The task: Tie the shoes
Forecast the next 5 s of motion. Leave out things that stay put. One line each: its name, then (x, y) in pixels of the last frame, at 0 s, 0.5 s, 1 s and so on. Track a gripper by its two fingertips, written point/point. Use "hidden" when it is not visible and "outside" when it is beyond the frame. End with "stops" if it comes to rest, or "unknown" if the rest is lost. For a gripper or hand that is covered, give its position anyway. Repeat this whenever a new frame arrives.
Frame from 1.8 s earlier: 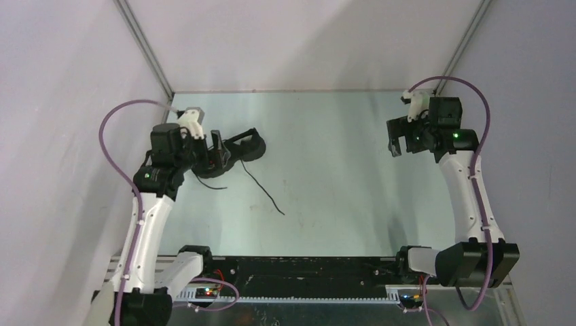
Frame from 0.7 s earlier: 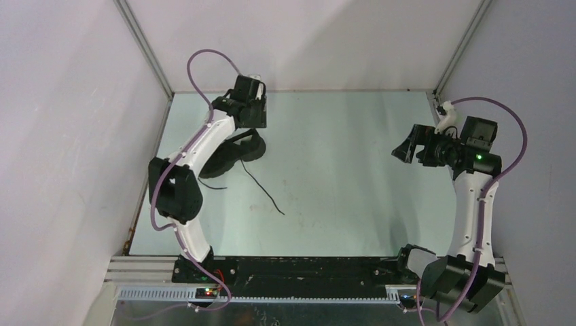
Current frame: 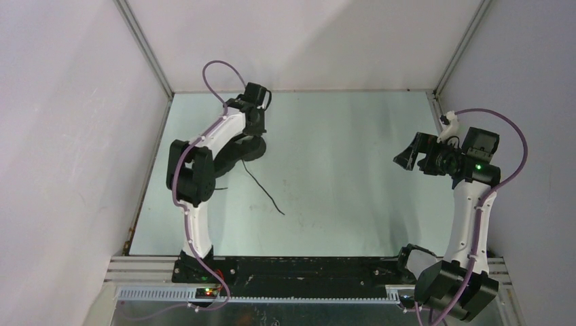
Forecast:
black lace-up shoe: (229, 154) (264, 164) (284, 177) (291, 194) (293, 199) stops
robot's left gripper: (257, 134)/(257, 134) (281, 147)/(281, 147) (297, 216)/(297, 216) (297, 226)/(297, 226) (290, 183)/(291, 203) (229, 177)/(243, 175) (210, 163)/(225, 159) (213, 165)/(227, 160) (213, 165)/(227, 160) (228, 172)/(241, 170) (249, 195)/(259, 197)
robot's right gripper: (395, 159)/(417, 162) (396, 157)/(417, 161) (394, 158)/(415, 161) (394, 158)/(415, 161) (389, 163)/(411, 155) (323, 125)/(329, 115) (261, 160)/(263, 146) (258, 165)/(258, 155) (262, 162)/(262, 162) (292, 123)/(292, 123) (339, 156)/(339, 156)

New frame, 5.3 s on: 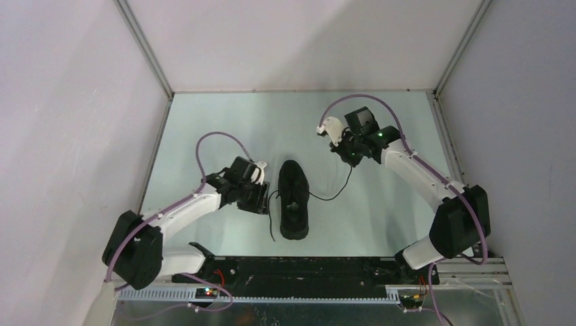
robot's left gripper: (257, 209)/(267, 212) (263, 221)/(270, 223) (266, 220)/(273, 222) (268, 217)/(268, 217) (252, 202)/(259, 205) (256, 227)/(267, 230) (267, 221)/(276, 224) (269, 222)/(269, 222) (261, 202)/(261, 202) (263, 188)/(263, 188) (266, 191)/(266, 191)
robot's right gripper: (344, 160)/(344, 160) (347, 154)/(347, 154) (349, 150)/(349, 150) (349, 151)/(349, 151) (345, 189)/(348, 181) (356, 175)/(363, 156) (356, 173)/(364, 156) (353, 171)/(361, 153) (337, 179)/(341, 157) (286, 208)/(279, 194) (264, 217)/(252, 209)

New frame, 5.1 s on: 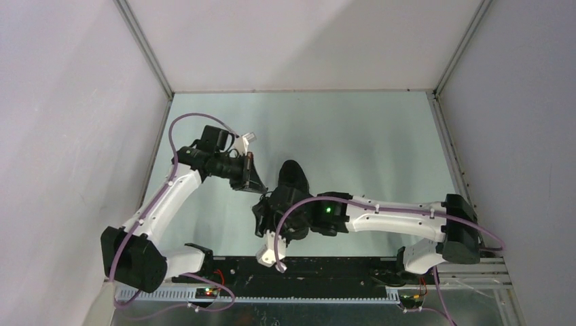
robot's left gripper: (266, 191)/(266, 191) (267, 194)/(267, 194) (241, 162)/(255, 170) (262, 154)/(270, 169) (270, 148)/(275, 158) (273, 148)/(276, 155) (275, 152)/(275, 152) (272, 176)/(272, 176) (271, 170)/(271, 170) stops
robot's right gripper: (265, 216)/(253, 210) (259, 207)/(258, 207) (260, 172)/(260, 172) (263, 145)/(263, 145) (259, 136)/(259, 136) (255, 139)/(255, 139) (256, 139)/(259, 134) (344, 171)/(358, 170) (358, 199)/(366, 201) (357, 199)/(359, 200) (349, 177)/(349, 177)

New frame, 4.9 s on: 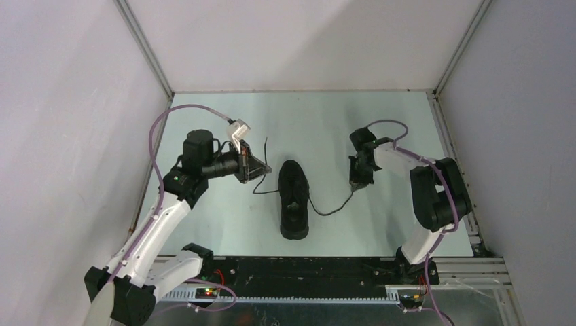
robot's left gripper: (271, 169)/(271, 169) (277, 171)/(277, 171) (298, 155)/(298, 155) (302, 160)/(302, 160) (305, 151)/(306, 153) (306, 144)/(308, 147) (308, 153)/(308, 154) (306, 150)/(311, 156) (308, 148)/(308, 148) (285, 161)/(285, 161) (271, 170)/(271, 170)
robot's right gripper: (353, 190)/(353, 190) (328, 138)/(328, 138) (310, 126)/(310, 126) (300, 132)/(300, 132) (296, 130)/(296, 130) (297, 128)/(297, 128) (301, 127)/(301, 127) (295, 134)/(295, 134) (297, 128)/(299, 126) (318, 162)/(322, 152) (308, 167)/(308, 157)

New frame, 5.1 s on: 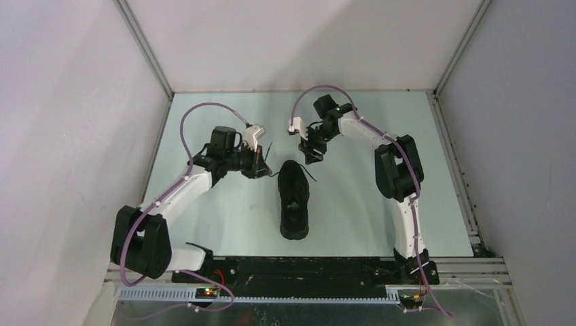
robot's left gripper: (271, 172)/(271, 172) (273, 169)/(273, 169) (277, 167)/(277, 167) (285, 156)/(286, 157) (278, 162)/(278, 162) (273, 161)/(273, 161) (271, 161)/(271, 161) (255, 167)/(263, 170) (259, 181)/(265, 186) (269, 183)/(274, 188) (270, 195)/(272, 197)
robot's right gripper: (306, 164)/(306, 153) (301, 171)/(299, 165) (305, 157)/(305, 157) (298, 163)/(298, 163) (285, 166)/(285, 166) (281, 166)/(281, 166) (294, 180)/(294, 180) (305, 173)/(303, 162) (313, 177)/(314, 167) (304, 177)/(305, 169) (303, 181)/(303, 178)

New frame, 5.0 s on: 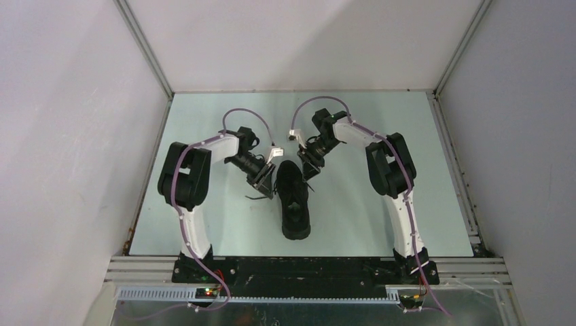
robot's left gripper: (270, 195)/(273, 197) (267, 195)/(267, 195) (250, 190)/(250, 190) (229, 197)/(229, 197) (213, 195)/(213, 195) (246, 191)/(253, 202) (272, 182)/(276, 193) (274, 187)/(277, 199) (282, 191)/(283, 204) (286, 194)/(286, 194) (267, 190)/(267, 190)
robot's right gripper: (303, 181)/(303, 177) (316, 170)/(316, 170) (351, 175)/(351, 175) (384, 182)/(384, 182) (391, 188)/(391, 188) (359, 207)/(361, 199) (322, 199)/(321, 189) (310, 201)/(309, 194) (313, 195)/(313, 195) (320, 204)/(320, 204) (325, 191)/(325, 191)

